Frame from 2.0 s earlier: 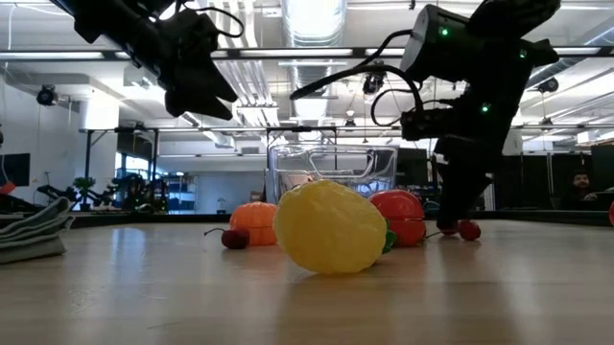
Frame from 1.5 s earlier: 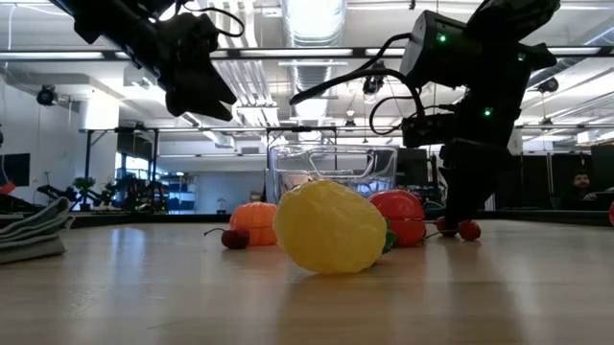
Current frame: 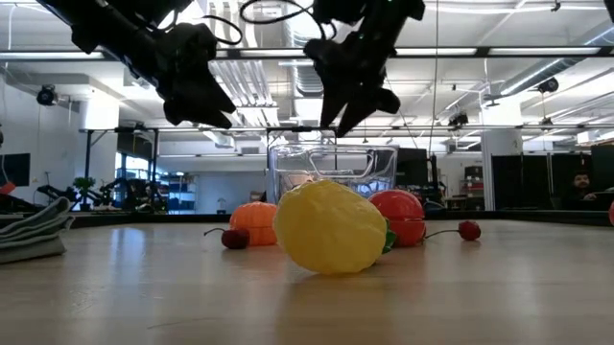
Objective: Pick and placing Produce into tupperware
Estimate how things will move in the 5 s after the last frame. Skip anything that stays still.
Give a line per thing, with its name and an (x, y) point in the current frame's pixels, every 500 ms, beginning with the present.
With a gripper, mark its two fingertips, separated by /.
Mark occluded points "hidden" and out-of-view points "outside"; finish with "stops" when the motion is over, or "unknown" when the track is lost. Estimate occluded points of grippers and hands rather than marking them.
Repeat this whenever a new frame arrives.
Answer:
robot's left gripper: (230, 124)/(233, 111) (229, 124)/(233, 111) (229, 124)/(231, 109) (223, 147)/(220, 124) (257, 158)/(263, 146) (254, 173)/(262, 160) (243, 187)/(250, 179) (248, 186)/(264, 173) (253, 186)/(261, 175) (261, 187)/(256, 185) (268, 213)/(269, 218)
robot's right gripper: (325, 129)/(338, 137) (415, 108)/(424, 115) (529, 117)/(536, 121) (608, 130)/(611, 127) outside (609, 96)/outside (533, 76)/(551, 76) (502, 49)/(523, 56) (495, 52)/(515, 58) (499, 62)/(519, 67) (506, 75)/(527, 77)

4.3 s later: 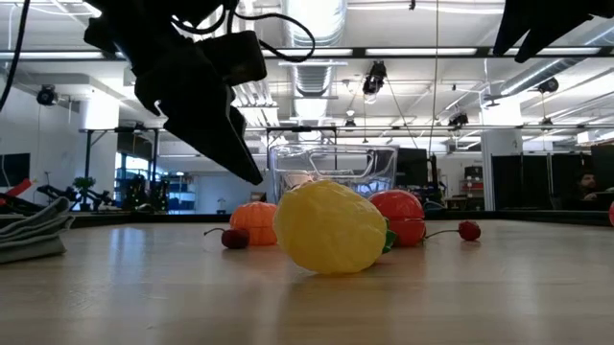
orange toy pumpkin: (256, 223) (256, 223) (256, 223) (260, 220) (290, 147) (303, 122) hidden hidden hidden hidden hidden
red cherry: (234, 239) (232, 238) (221, 237) stops
clear plastic container: (333, 187) (333, 187) (333, 187) (333, 187) (333, 187) (333, 187) (333, 187) (333, 187) (333, 187) (325, 182) (313, 180)
robot's left gripper: (259, 181)/(252, 178) (264, 209)/(262, 212) (265, 226)/(265, 235) (259, 232)/(258, 241) (289, 175)/(294, 175) (307, 121)/(316, 125) (295, 149)/(309, 143) (302, 133)/(327, 117) (310, 109)/(326, 64) (282, 147)/(304, 102) (257, 177)/(278, 135)
robot's right gripper: (496, 56)/(516, 62) (504, 72)/(525, 76) (507, 78)/(528, 80) (508, 79)/(528, 81) (508, 80)/(528, 81) (509, 78)/(531, 81) (521, 83)/(543, 85) (560, 94)/(568, 97) outside/(594, 132) outside/(572, 156) outside/(570, 154)

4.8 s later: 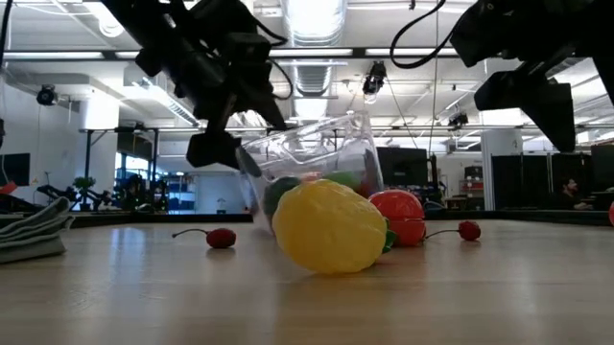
round pinkish-red toy fruit: (612, 214) (612, 214) (612, 214) (612, 214) hidden hidden (610, 213) (561, 175) (478, 113) (387, 72) (302, 116)
clear plastic container: (313, 175) (314, 188) stops
robot's left gripper: (259, 175)/(282, 134) (277, 132)/(286, 87) (269, 56)/(258, 0) (226, 40)/outside (216, 51)/outside (216, 53)/outside (216, 51)/outside (216, 51)/outside (216, 51)/outside (215, 53)/outside (190, 89)/(177, 43)
robot's right gripper: outside/(571, 150) outside/(572, 138) outside/(605, 137) outside outside outside outside outside outside/(594, 179) (393, 88)/(390, 99) (309, 124)/(308, 124)

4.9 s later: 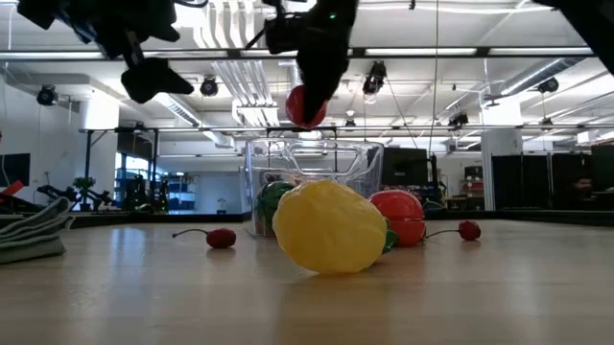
red cherry: (220, 238) (220, 238) (220, 238) (220, 238) (220, 238) (220, 238) (220, 238) (220, 238) (220, 238) (238, 181) (268, 88)
round pinkish-red toy fruit: (306, 106) (286, 154) (281, 188) (291, 196) stops
robot's left gripper: (191, 88)/(179, 42) (190, 89)/(177, 43) (195, 86)/(183, 37) (228, 79)/(221, 24) (198, 169)/(209, 117) (221, 164)/(208, 154) (230, 194)/(221, 189) (228, 220)/(219, 221) (228, 237)/(221, 244) (224, 241)/(221, 243) (272, 84)/(272, 82)
robot's right gripper: (310, 121)/(311, 124) (302, 114)/(306, 110) (302, 72)/(307, 68) outside/(358, 4) (360, 4)/(376, 15) (378, 39)/(387, 47) (408, 17)/(424, 31) (438, 24)/(455, 37) (440, 32)/(456, 43) stops

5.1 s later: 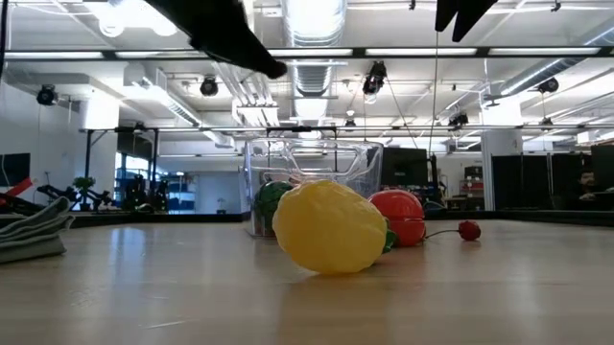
red cherry: (468, 230) (468, 230) (468, 230) (468, 230) (468, 230) (468, 230) (469, 230) (475, 218) (366, 72) hidden hidden
robot's left gripper: (280, 76)/(280, 76) (282, 127)/(292, 120) (250, 91)/(262, 69) (221, 124)/(228, 109) (215, 134)/(220, 123) (212, 138)/(216, 128) (210, 141)/(215, 131) (210, 141)/(215, 131) (213, 139)/(218, 128) (214, 139)/(222, 124) (218, 131)/(216, 106)
robot's right gripper: (439, 33)/(455, 42) (446, 40)/(461, 50) (476, 99)/(463, 114) (483, 177)/(463, 181) (478, 223)/(457, 218) (481, 242)/(466, 232) (475, 239)/(467, 233) (482, 228)/(479, 226) (362, 79)/(365, 83) (319, 122)/(330, 132) (417, 74)/(435, 74)

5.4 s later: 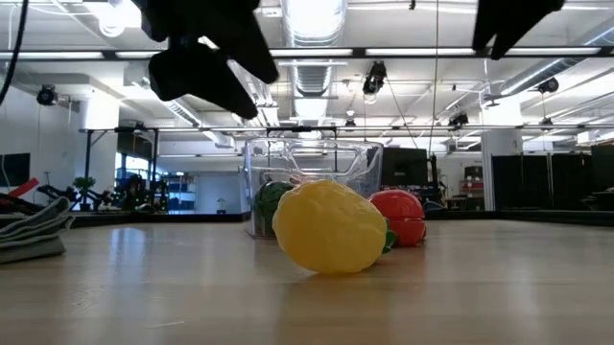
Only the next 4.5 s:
yellow toy pineapple: (331, 227) (331, 227) (331, 227) (331, 227) (331, 227) (333, 178) (337, 95) (337, 41) (324, 103) (310, 166)
robot's left gripper: (254, 114)/(272, 83) (304, 130)/(360, 78) (264, 182)/(361, 117) (270, 207)/(367, 153) (278, 243)/(377, 204) (299, 258)/(373, 236) (321, 221)/(377, 195) (305, 59)/(334, 39) (277, 117)/(306, 114) (268, 99)/(282, 89)
robot's right gripper: (475, 53)/(492, 60) (527, 68)/(543, 75) (553, 95)/(567, 96) (551, 95)/(565, 96) (551, 95)/(566, 96) (550, 95)/(565, 96) (549, 95)/(564, 96) (548, 95)/(570, 96) (539, 84)/(560, 89) (603, 69)/(569, 93)

